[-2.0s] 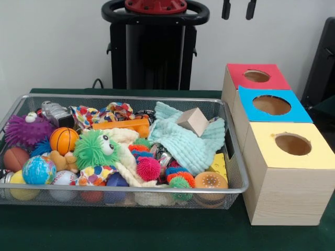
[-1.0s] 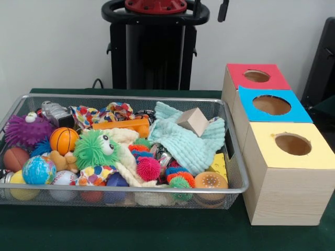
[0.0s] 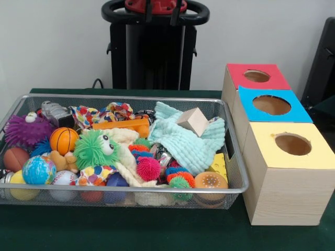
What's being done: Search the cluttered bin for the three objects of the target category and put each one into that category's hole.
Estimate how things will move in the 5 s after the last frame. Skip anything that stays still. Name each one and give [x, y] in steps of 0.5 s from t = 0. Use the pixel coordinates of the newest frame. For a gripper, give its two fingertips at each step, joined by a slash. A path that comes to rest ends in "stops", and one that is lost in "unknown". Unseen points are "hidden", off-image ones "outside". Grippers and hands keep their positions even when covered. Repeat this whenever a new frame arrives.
gripper: [168, 23]/[149, 21] [157, 33]/[137, 31] [155, 45]/[135, 44] [148, 55]/[128, 54] [138, 65]/[118, 64] [139, 76]/[118, 76] [146, 90]/[126, 91] [166, 101]/[147, 103] [191, 107]/[173, 110] [188, 111]/[171, 114] [174, 116]/[157, 118]

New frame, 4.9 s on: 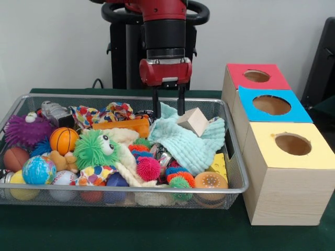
mint green cloth: [186, 139] [186, 139] [186, 139] [186, 136] [187, 135] [188, 135] [188, 134] [189, 134] [189, 136] [185, 137] [168, 130]
wooden cube: [193, 122] [193, 122] [193, 122] [196, 122] [199, 123] [202, 123] [202, 123] [203, 122] [203, 122] [198, 124] [194, 121]
gripper: [176, 115]/[158, 117] [170, 124]/[153, 126] [170, 129]/[154, 132] [173, 132]/[157, 136] [178, 136]/[162, 140] [182, 137]/[166, 141] [184, 134]/[171, 138] [186, 134]/[186, 134] [185, 128]/[185, 128] [165, 117]/[165, 117] [151, 108]/[151, 108]

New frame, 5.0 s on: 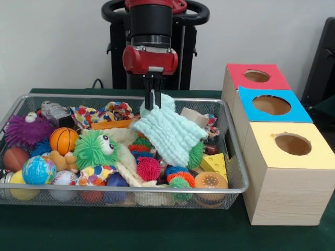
mint green cloth: [168, 130] [150, 123] [139, 117] [131, 115] [108, 115] [86, 102] [94, 98] [100, 101] [115, 102] [127, 104] [138, 108]
gripper: [152, 109]/[152, 109] [141, 101]/[141, 101] [132, 93]/[132, 93] [122, 92]/[122, 92] [91, 89]/[91, 89] [65, 76]/[65, 76] [80, 71]/[80, 71] [100, 75]/[100, 75] [115, 75]/[115, 75] [133, 78]/[133, 78] [139, 78]/[139, 78]

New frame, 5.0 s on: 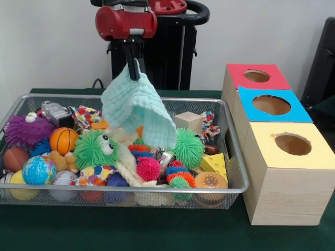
mint green cloth: [138, 108] [125, 114] [111, 124] [104, 132] [100, 138] [96, 151] stops
gripper: [139, 78]/[139, 78] [127, 79]/[127, 79] [110, 92]/[110, 92] [101, 106]/[101, 106] [100, 109]/[100, 109] [110, 107]/[97, 109] [114, 106]/[101, 108] [130, 107]/[121, 110] [161, 109]/[152, 111] [148, 109]/[137, 111] [127, 111]/[112, 113]

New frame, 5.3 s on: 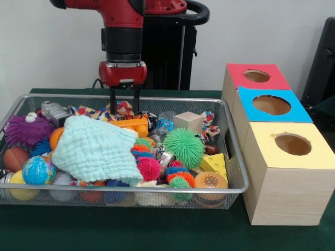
wooden cube: [188, 124] [188, 124] [188, 124] [189, 124] [191, 125] [193, 126] [193, 126] [194, 126] [196, 128] [198, 129] [198, 130]
gripper: [131, 112]/[116, 114] [153, 107]/[137, 108] [172, 102]/[156, 104] [176, 112]/[160, 114] [173, 116]/[158, 118] [169, 117]/[154, 118] [171, 118]/[156, 120] [174, 125]/[159, 127] [169, 129]/[167, 130] stops

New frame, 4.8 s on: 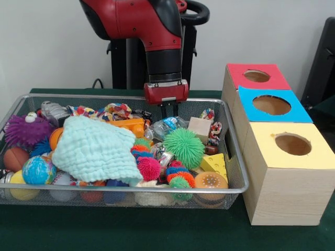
crushed clear plastic bottle with blue label: [167, 129] [164, 123] [167, 119] [165, 115] [168, 108] [178, 97] [201, 86] [236, 75] [256, 71] [256, 82] [258, 92]
gripper: [171, 129]/[169, 130] [169, 126]/[166, 126] [170, 123]/[167, 123] [169, 120]/[167, 120] [170, 113]/[168, 113] [177, 104]/[174, 104] [199, 92]/[196, 92] [236, 82]/[233, 82] [255, 77]/[252, 77] [255, 86]/[252, 86] [257, 96]/[255, 95]

